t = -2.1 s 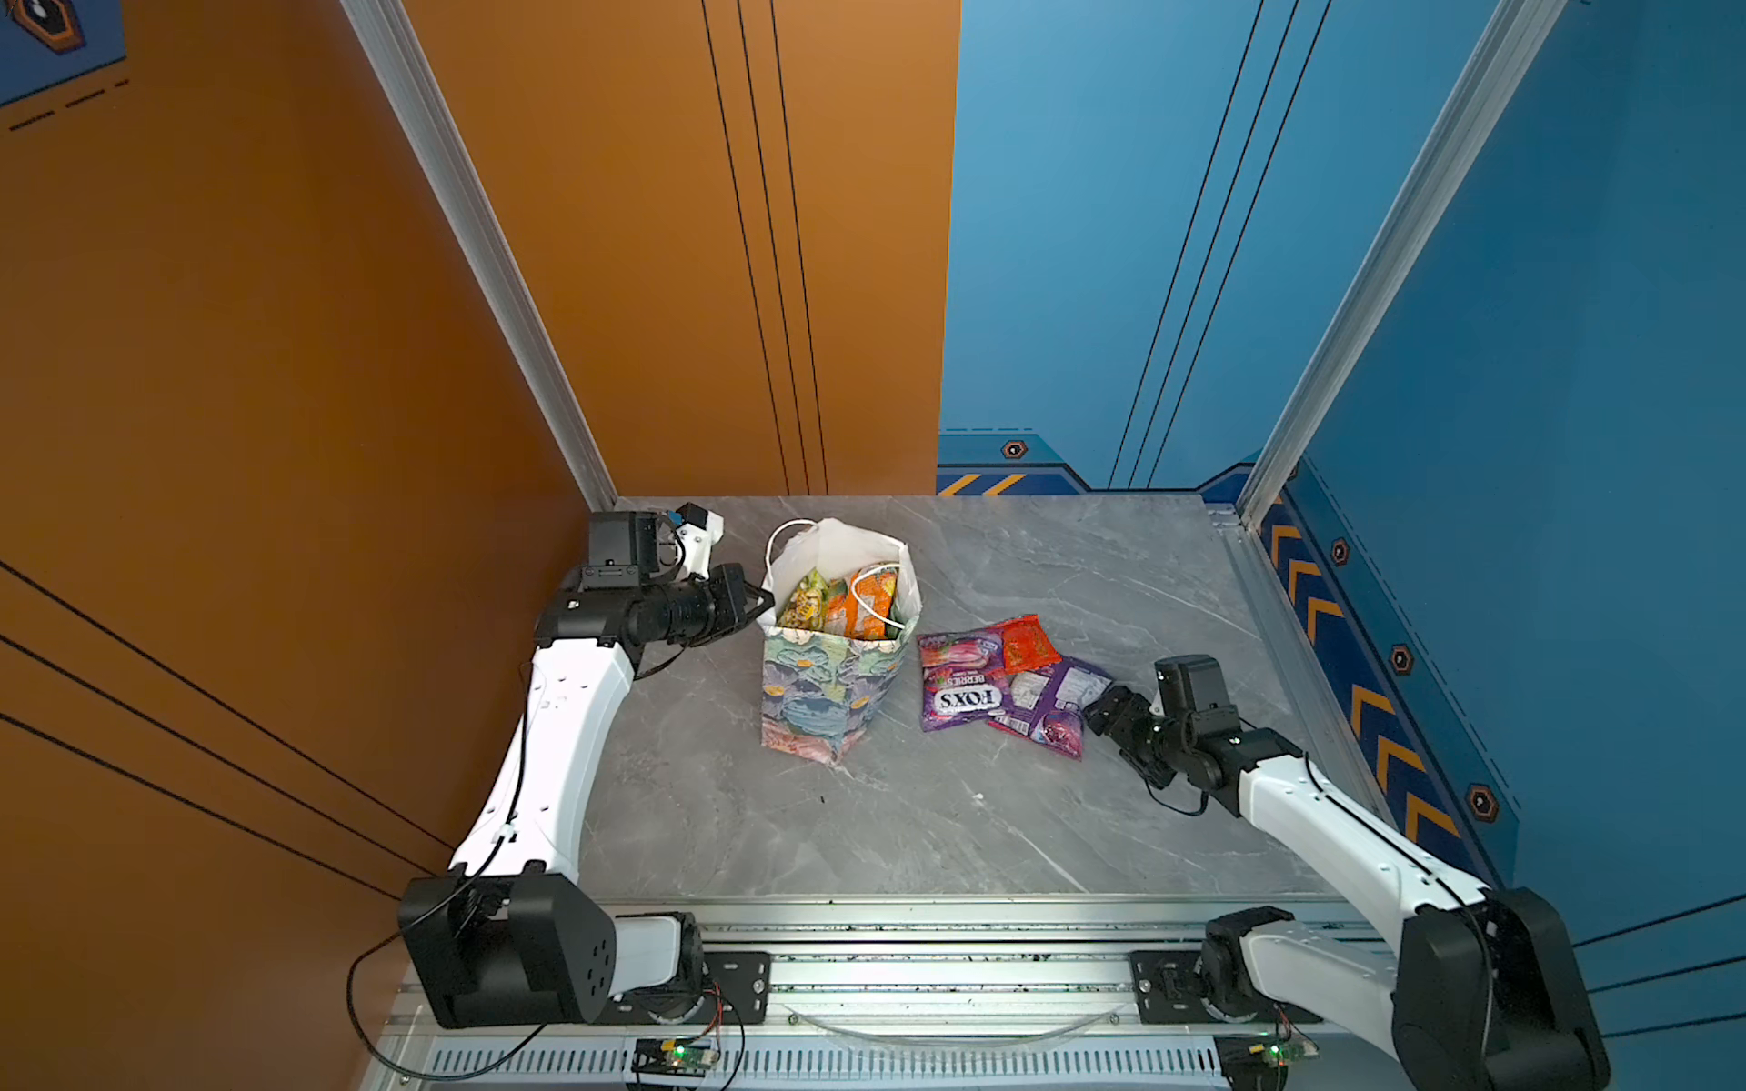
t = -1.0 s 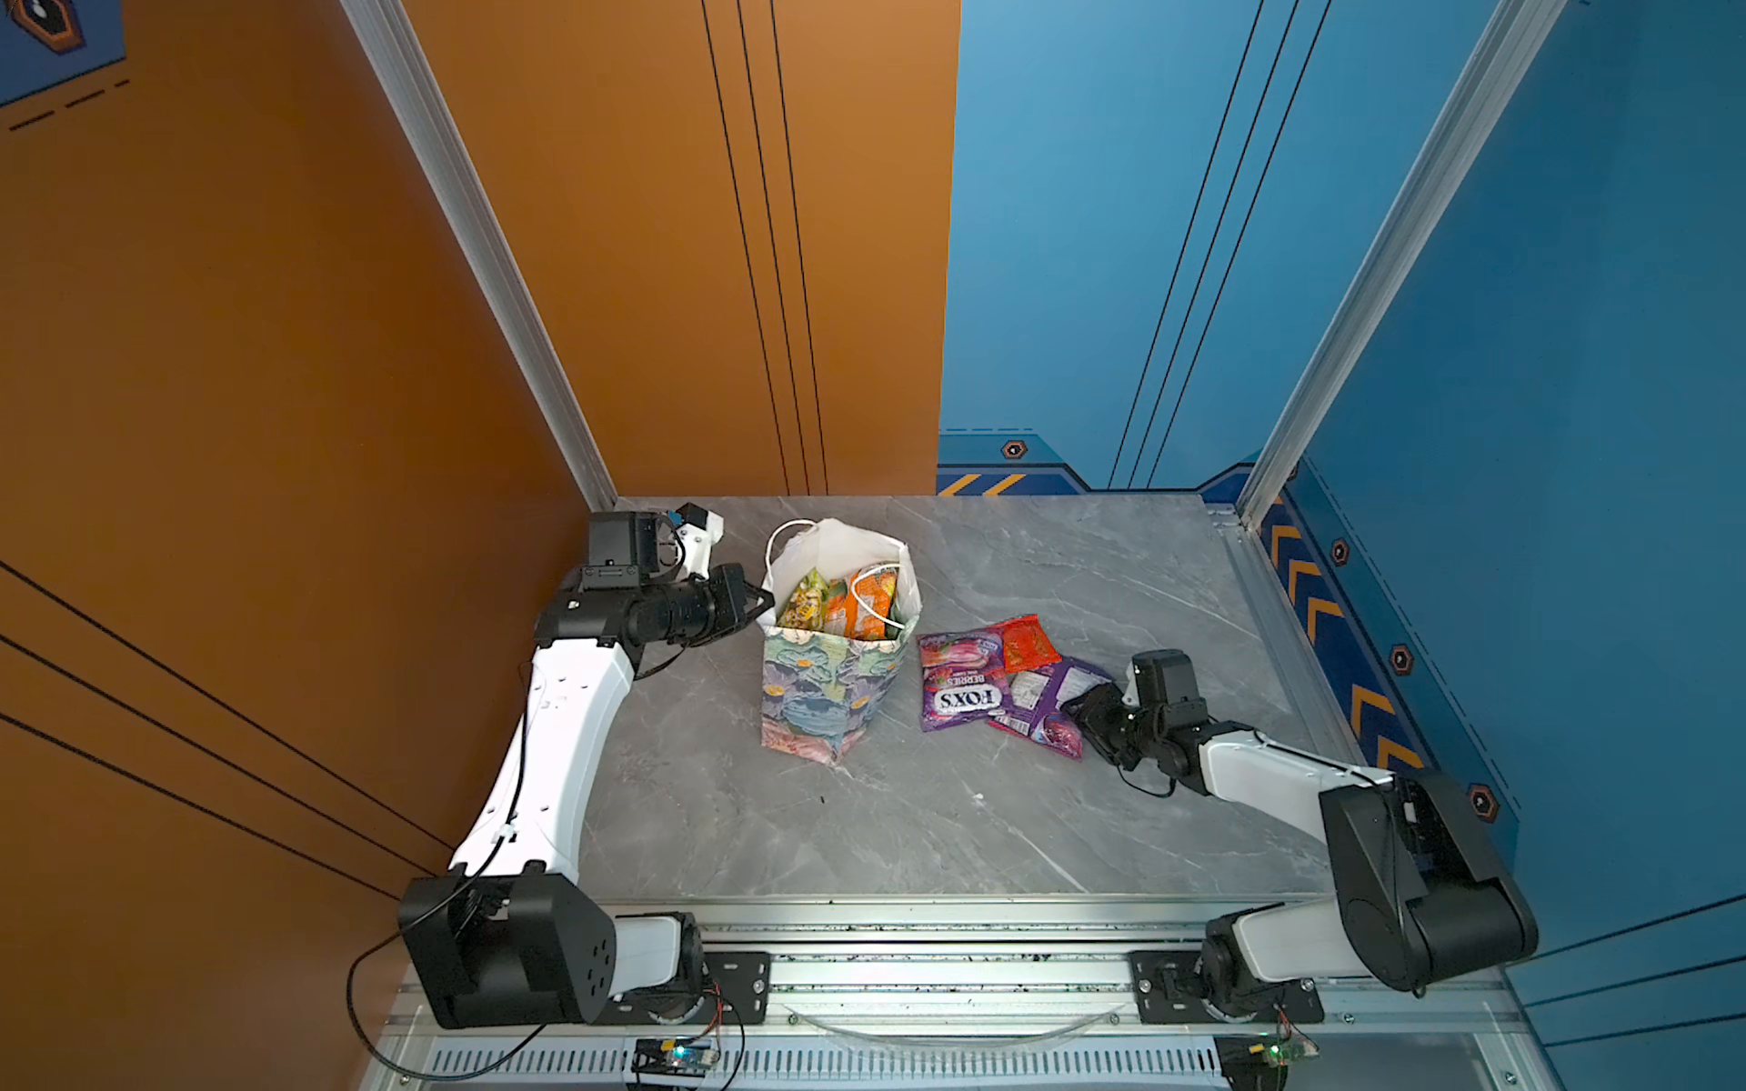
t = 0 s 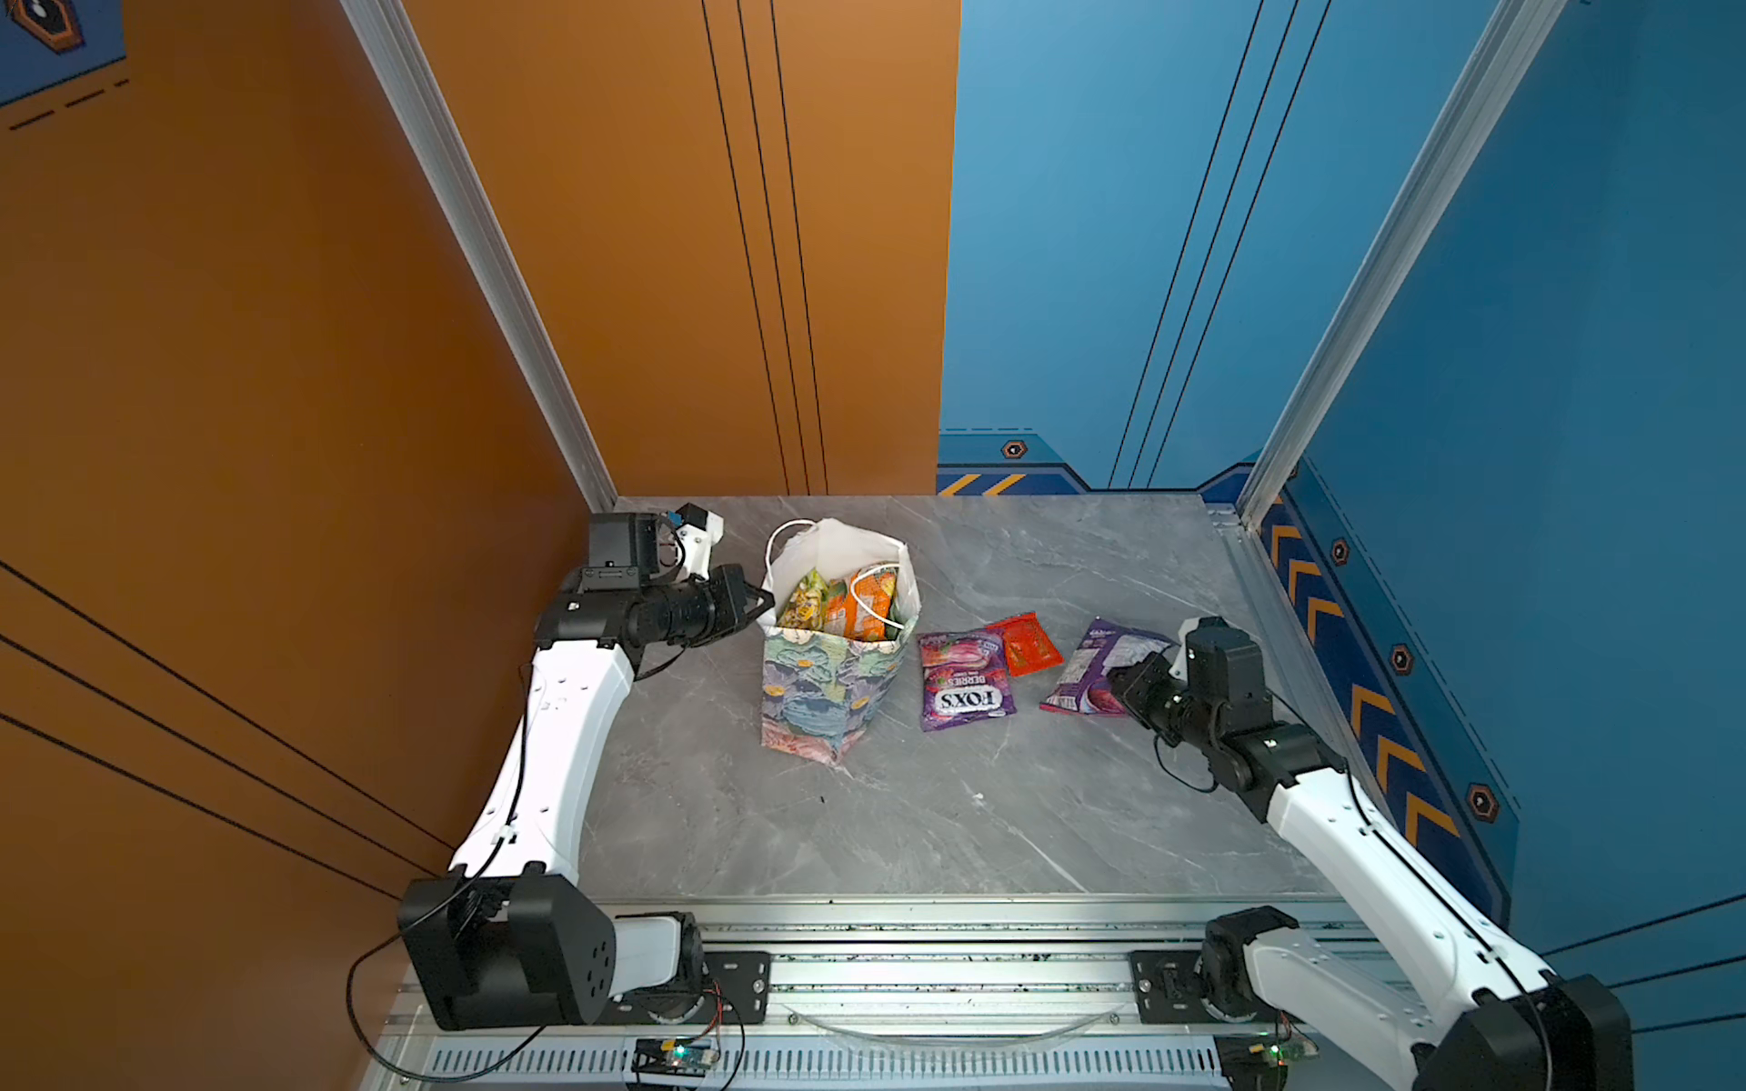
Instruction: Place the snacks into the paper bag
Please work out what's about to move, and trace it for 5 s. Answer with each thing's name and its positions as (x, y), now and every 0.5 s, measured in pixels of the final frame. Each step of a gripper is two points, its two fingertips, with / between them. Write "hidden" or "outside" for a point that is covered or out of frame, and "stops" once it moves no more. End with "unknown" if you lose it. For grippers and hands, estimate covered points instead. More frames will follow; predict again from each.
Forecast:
purple snack pouch: (1108, 671) (1108, 636) (1042, 565) (949, 466) (915, 491) (881, 516) (868, 546) (859, 567) (848, 579) (849, 602) (851, 608)
robot's right gripper: (1111, 675)/(1113, 677) (1108, 644)/(1109, 645) (1058, 565)/(1060, 566) (955, 474)/(957, 475) (870, 468)/(873, 469) (860, 529)/(862, 530) (884, 540)/(886, 541) (866, 581)/(868, 582) (848, 586)/(850, 586) (829, 537)/(859, 549) (928, 508)/(960, 521)

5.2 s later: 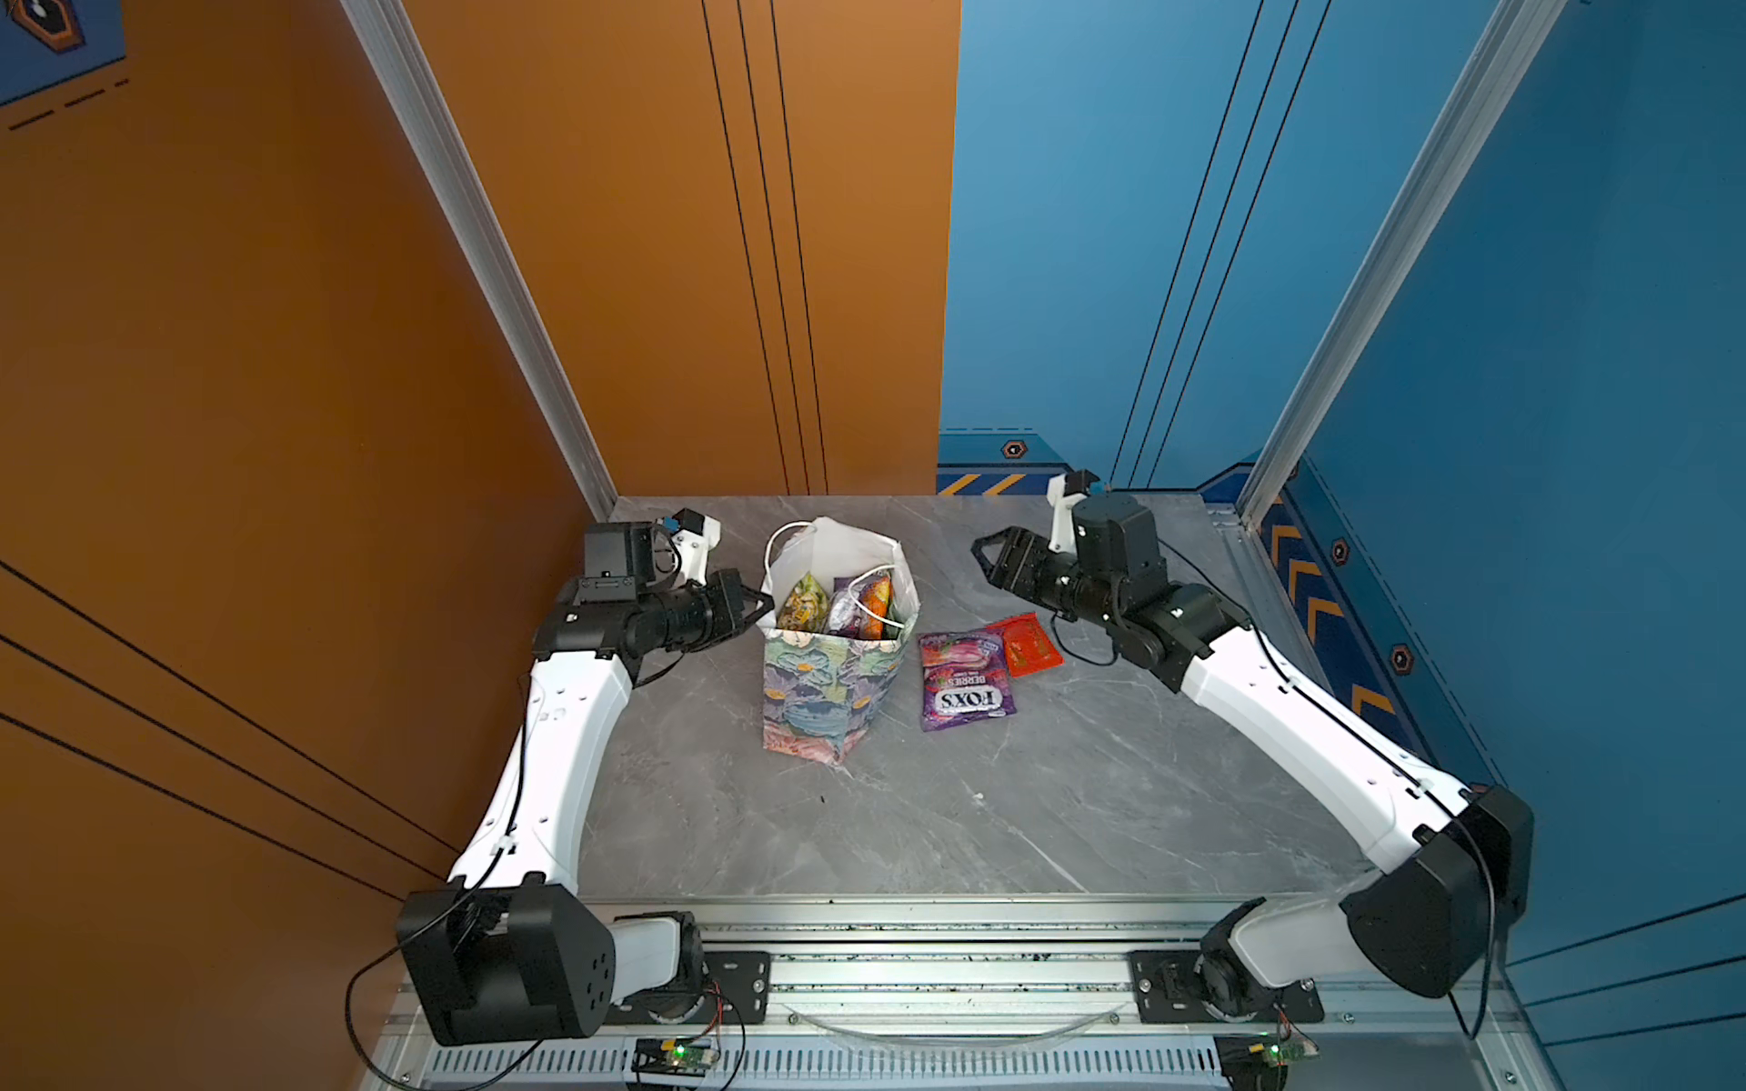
pink-purple Fox's candy bag: (963, 679) (963, 679) (963, 679) (963, 679) (963, 679) (955, 674) (957, 672) (979, 625) (1009, 562) (945, 509) (888, 494)
robot's right gripper: (976, 547)/(1011, 563) (1030, 642)/(1076, 666) (1007, 674)/(1048, 697) (983, 678)/(1021, 698) (969, 678)/(1005, 697) (968, 679)/(985, 689) (974, 679)/(975, 679) (995, 648)/(996, 648) (1021, 569)/(1022, 569) (972, 501)/(973, 502) (891, 498)/(892, 498)

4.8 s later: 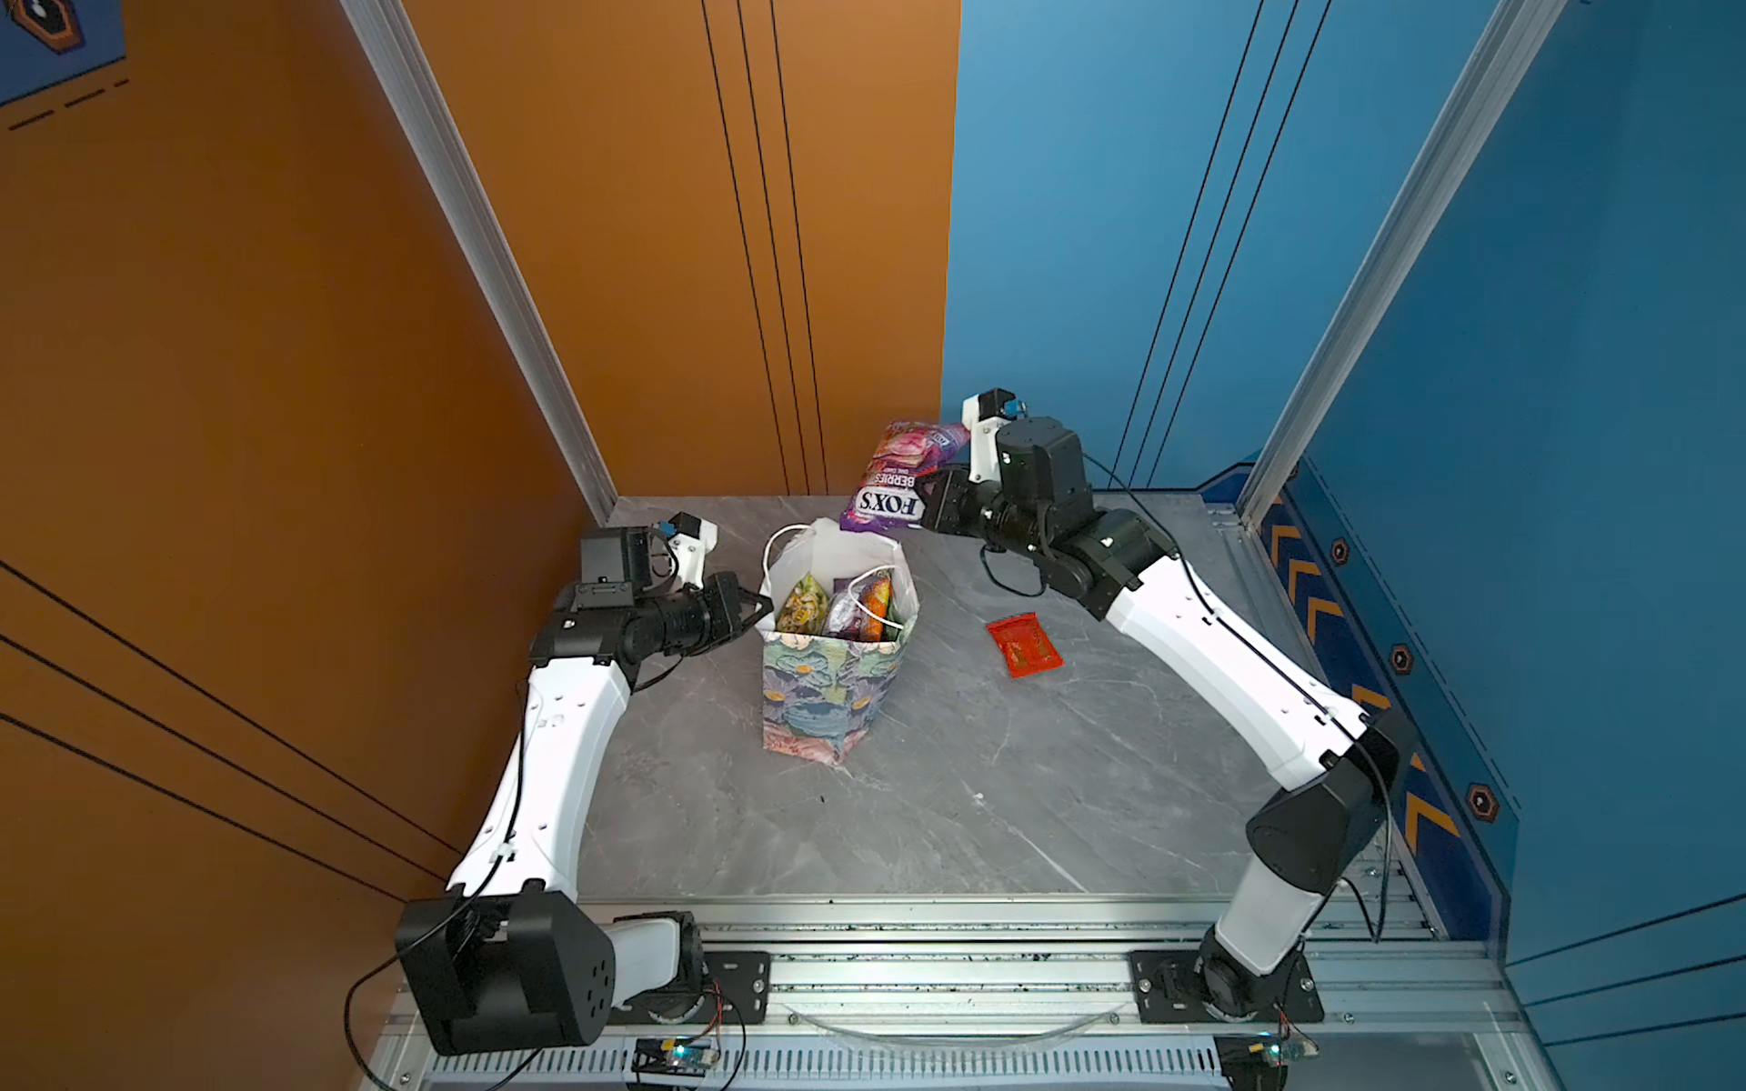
pink-purple Fox's candy bag: (906, 477) (862, 518) (854, 547) (834, 566) (827, 572) (832, 576) stops
robot's right gripper: (916, 484)/(918, 484) (878, 519)/(879, 519) (876, 553)/(878, 553) (848, 571)/(850, 571) (832, 570)/(834, 570) (821, 574)/(866, 574) (878, 491)/(916, 493) (870, 520)/(910, 520) (870, 522)/(907, 529) (851, 528)/(872, 531) (844, 527)/(870, 527)

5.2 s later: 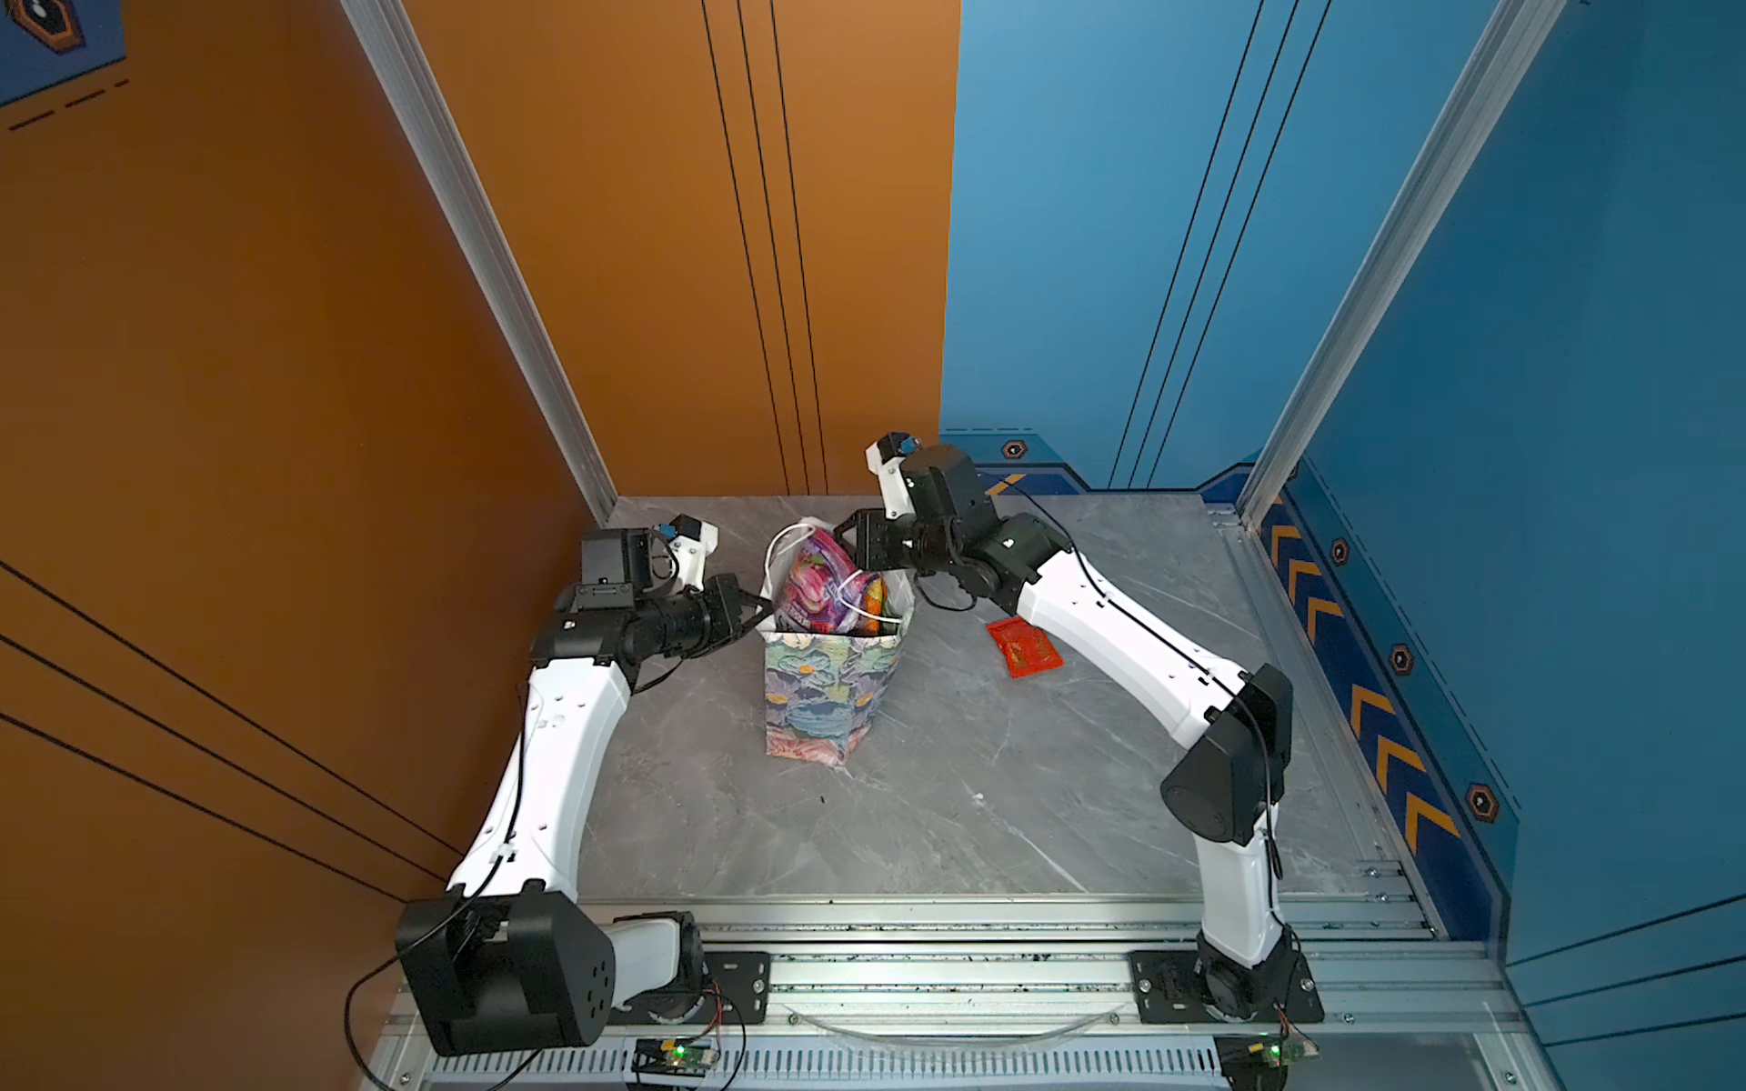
small red snack packet: (1023, 644) (1023, 644) (1023, 644) (1023, 644) (1023, 644) (1013, 640) (995, 638) (989, 627) (978, 600) (934, 525) (859, 574)
robot's right gripper: (837, 533)/(859, 532) (838, 543)/(860, 541) (988, 512)/(1028, 522) (1048, 595)/(1086, 609) (1038, 636)/(1072, 650) (1016, 648)/(1045, 658) (1009, 656)/(1014, 658) (1008, 639)/(1009, 640) (993, 600)/(994, 601) (949, 511)/(950, 511) (854, 550)/(855, 549)

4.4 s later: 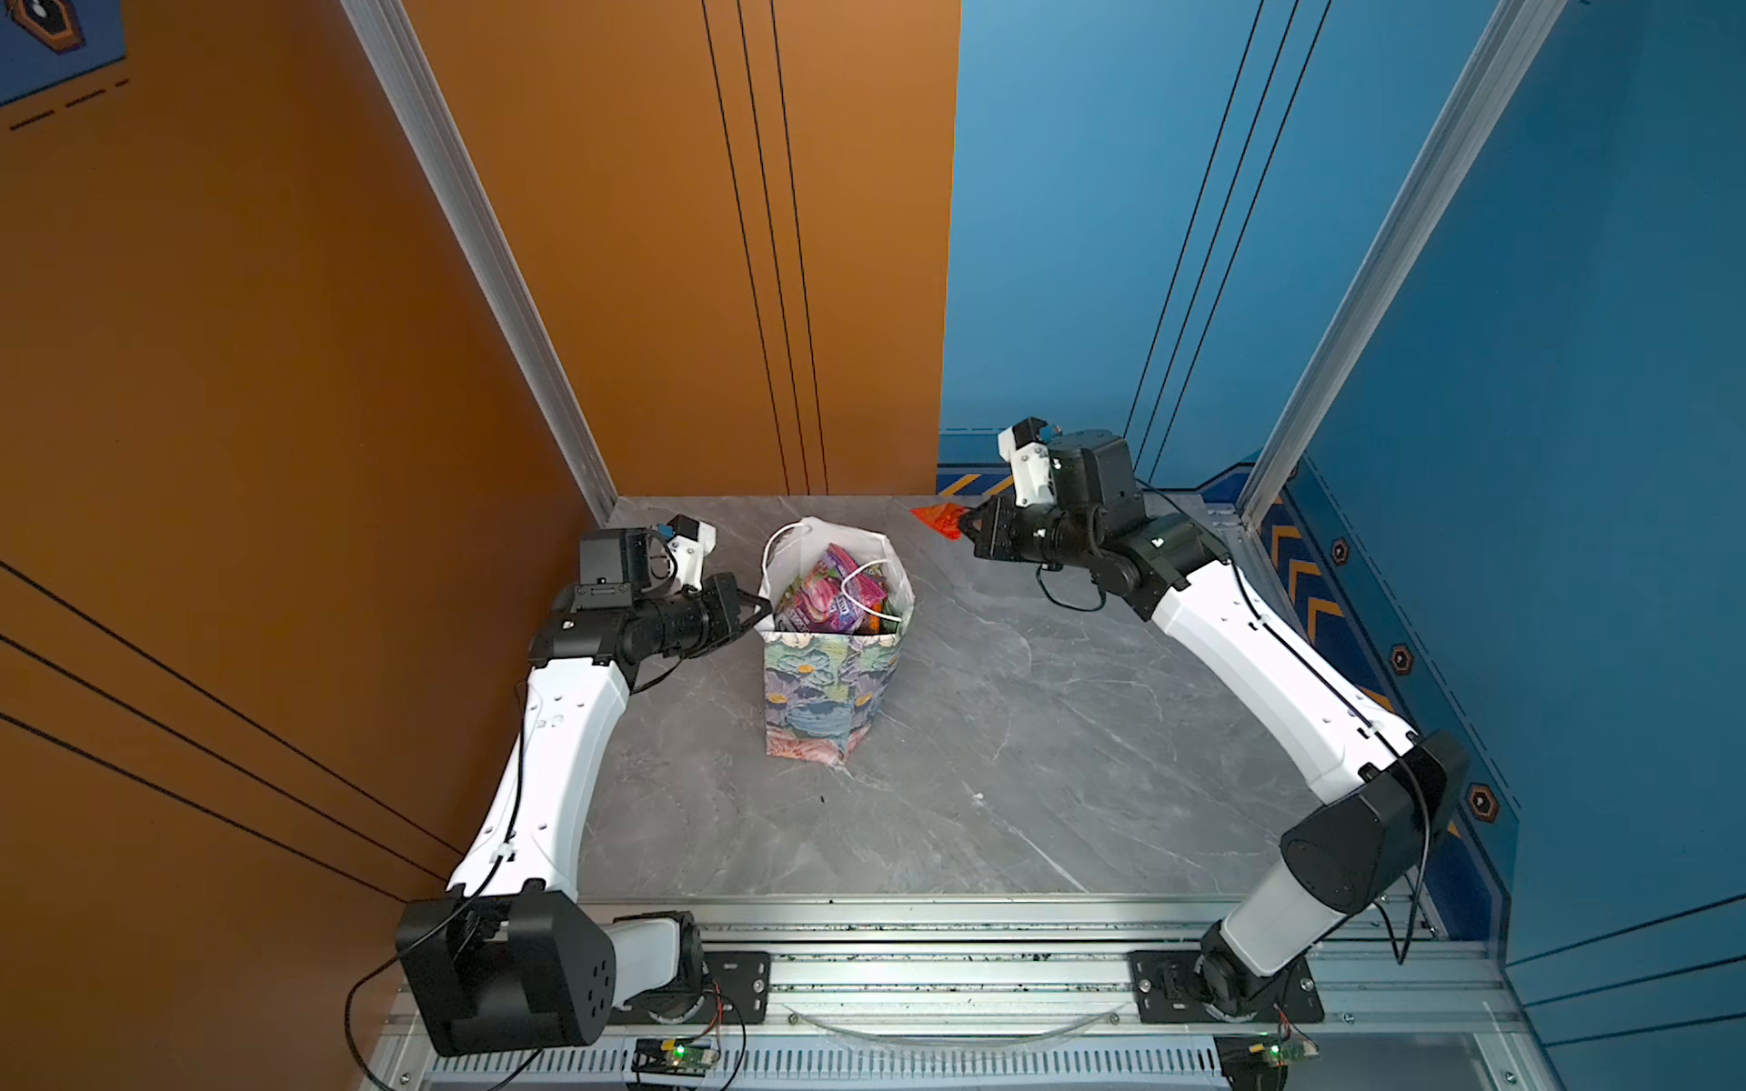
small red snack packet: (944, 518) (869, 568) (814, 598) (793, 602) stops
robot's left gripper: (768, 605)/(768, 605) (768, 605)/(768, 605) (768, 605)/(768, 605) (768, 605)/(768, 605) (750, 610)/(750, 610) (734, 617)/(757, 605) (725, 621)/(766, 599) (720, 605)/(766, 584) (648, 628)/(710, 605) (619, 675)/(687, 649) (648, 683)/(713, 669)
robot's right gripper: (959, 522)/(960, 523) (863, 532)/(864, 531) (833, 598)/(836, 596) (855, 553)/(918, 531) (972, 529)/(1037, 533) (1006, 525)/(1069, 538) (1021, 524)/(1083, 539) (1032, 526)/(1094, 541) (1090, 609)/(1159, 617) (1133, 653)/(1205, 665) (1133, 660)/(1202, 666)

